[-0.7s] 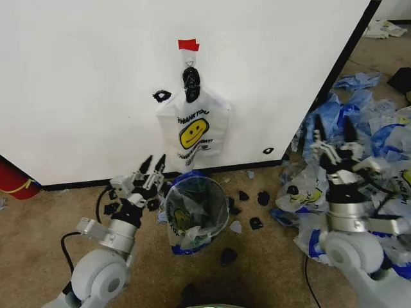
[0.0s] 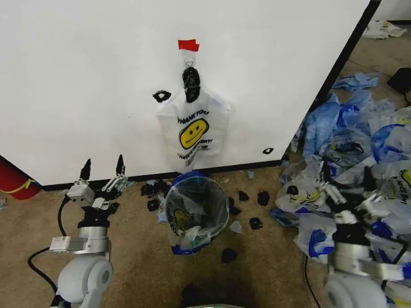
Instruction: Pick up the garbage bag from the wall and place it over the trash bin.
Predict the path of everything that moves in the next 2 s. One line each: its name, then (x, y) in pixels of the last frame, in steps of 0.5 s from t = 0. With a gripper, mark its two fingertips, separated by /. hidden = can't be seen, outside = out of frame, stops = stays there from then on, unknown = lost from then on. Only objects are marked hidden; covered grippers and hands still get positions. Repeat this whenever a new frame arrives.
robot's left gripper: (88, 160)/(118, 156) (77, 163)/(109, 159) stops
robot's right gripper: (364, 169)/(328, 164) (334, 181)/(302, 178) stops

